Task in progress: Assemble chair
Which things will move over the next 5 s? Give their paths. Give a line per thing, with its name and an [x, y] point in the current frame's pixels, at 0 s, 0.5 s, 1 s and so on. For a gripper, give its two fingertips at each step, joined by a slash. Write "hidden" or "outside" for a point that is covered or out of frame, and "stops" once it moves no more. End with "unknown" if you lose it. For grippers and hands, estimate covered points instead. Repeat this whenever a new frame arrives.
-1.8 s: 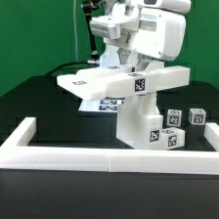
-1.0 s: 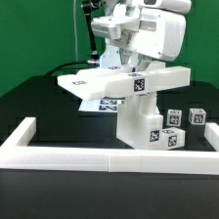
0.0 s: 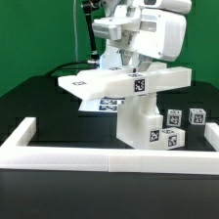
white chair back: [125, 82] [125, 84] [124, 88] [122, 94] [121, 95] [121, 95] [120, 95] [117, 95] [114, 95] [110, 95] [106, 95]
white chair seat with legs: [144, 124] [144, 124] [144, 125] [143, 125] [142, 125] [142, 125] [141, 126] [139, 126] [136, 126] [132, 127] [129, 127]
gripper: [136, 78]/[128, 75] [137, 79]/[129, 76] [135, 85]/[128, 82] [134, 89]/[126, 86] [133, 89]/[126, 86] [134, 90]/[126, 86] [134, 90]/[127, 87] [131, 90]/[124, 86] [128, 91]/[121, 87] [124, 91]/[117, 87] [119, 91]/[113, 88]

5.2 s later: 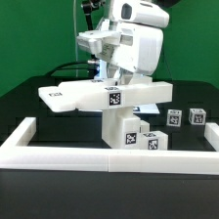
white chair back: [105, 94] [104, 94] [103, 95] [103, 95] [99, 94] [98, 94] [97, 94] [97, 91] [96, 94] [97, 94] [99, 95]
white chair seat with legs: [127, 127] [127, 127] [126, 127] [126, 127] [123, 127] [121, 127] [121, 128] [121, 128] [121, 128] [122, 128] [124, 129]
gripper: [119, 91]/[112, 88] [118, 91]/[112, 88] [117, 91]/[111, 87] [117, 91]/[111, 87] [113, 92]/[107, 89] [112, 92]/[106, 89] [112, 92]/[106, 90] [111, 88]/[105, 85] [111, 93]/[106, 90] [111, 92]/[106, 90] [114, 94]/[108, 93]

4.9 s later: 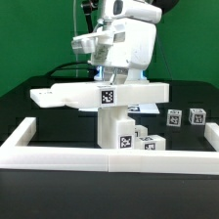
white chair back: [99, 94] [99, 95] [99, 95] [102, 93] [103, 92] [106, 92] [106, 92] [102, 109] [91, 113] [87, 114] [87, 114]
white chair seat with legs: [124, 129] [124, 129] [124, 129] [126, 129] [128, 128] [130, 128] [131, 128] [130, 128] [126, 128] stops
gripper: [113, 94]/[108, 92] [114, 94]/[108, 93] [114, 94]/[108, 93] [116, 93]/[113, 92] [121, 93]/[118, 92] [121, 93]/[118, 92] [121, 93]/[118, 92] [122, 93]/[117, 92] [124, 94]/[116, 91] [123, 86]/[115, 84] [117, 73]/[110, 74]

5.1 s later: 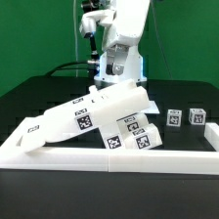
gripper: [116, 73]/[110, 74] [116, 67]/[117, 70] [128, 65]/[134, 69] [132, 68]/[151, 71] [138, 70]/[158, 73] [147, 75]/[173, 75] [146, 75]/[172, 75] [143, 73]/[169, 73] [140, 73]/[167, 72] [133, 71]/[160, 70] [132, 79]/[159, 78]

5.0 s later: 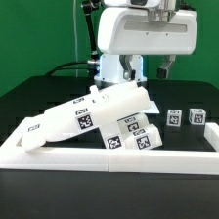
white chair back: [88, 114] [95, 110] [101, 108] [103, 107] stops
white chair seat with legs: [125, 128] [127, 130] [129, 131] stops
gripper: [132, 79]/[159, 78] [143, 83]/[169, 82] [154, 92]/[179, 90] [157, 92]/[182, 90] [157, 91]/[182, 89] [161, 82]/[186, 81] [167, 81]/[191, 80] [172, 84]/[199, 82] [173, 85]/[200, 82] [187, 92]/[214, 89] [187, 94]/[214, 91]

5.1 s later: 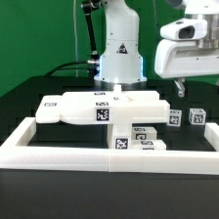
white cube nut: [197, 117] [197, 117] [197, 117] [197, 117] [197, 117] [197, 117] [198, 116] [195, 107] [192, 95] [189, 83] [179, 72]
gripper: [187, 95]/[214, 92] [194, 107]/outside [192, 113]/[217, 110] [191, 114]/[216, 111] [190, 117]/[214, 114] [187, 118]/[212, 115] [194, 118]/[205, 116] [196, 111]/[207, 109] [196, 77]/[208, 75] [187, 86]/[199, 84] [175, 73]/[187, 71]

